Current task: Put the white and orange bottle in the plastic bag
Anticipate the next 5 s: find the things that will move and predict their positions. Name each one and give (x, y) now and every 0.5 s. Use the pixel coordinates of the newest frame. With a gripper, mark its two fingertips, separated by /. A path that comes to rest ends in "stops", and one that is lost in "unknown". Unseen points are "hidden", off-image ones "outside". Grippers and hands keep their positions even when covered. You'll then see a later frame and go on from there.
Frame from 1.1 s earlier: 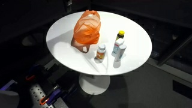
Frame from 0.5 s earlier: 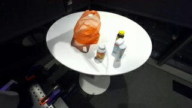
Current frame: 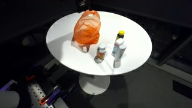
white and orange bottle: (101, 52) (101, 52) (101, 52) (101, 52) (101, 52) (101, 52) (101, 46) (101, 40) (100, 32) (97, 24) (95, 21)
black robot gripper: (67, 5)/(80, 13) (77, 14)/(89, 22) (86, 22)/(99, 31) (94, 29)/(107, 38) (99, 34)/(110, 43) (97, 39)/(107, 48) (98, 35)/(106, 42) (98, 30)/(105, 36) (98, 24)/(104, 28) (94, 15)/(101, 19) (91, 12)/(98, 16)

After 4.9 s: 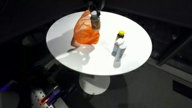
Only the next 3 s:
white and orange bottle: (95, 21) (93, 20) (90, 23) (87, 28) (86, 32) stops
black robot gripper: (92, 13)/(98, 16) (89, 13)/(96, 16) (86, 17)/(92, 20) (84, 22)/(89, 25) (83, 26)/(88, 29) (80, 20)/(88, 24) (78, 15)/(89, 20)

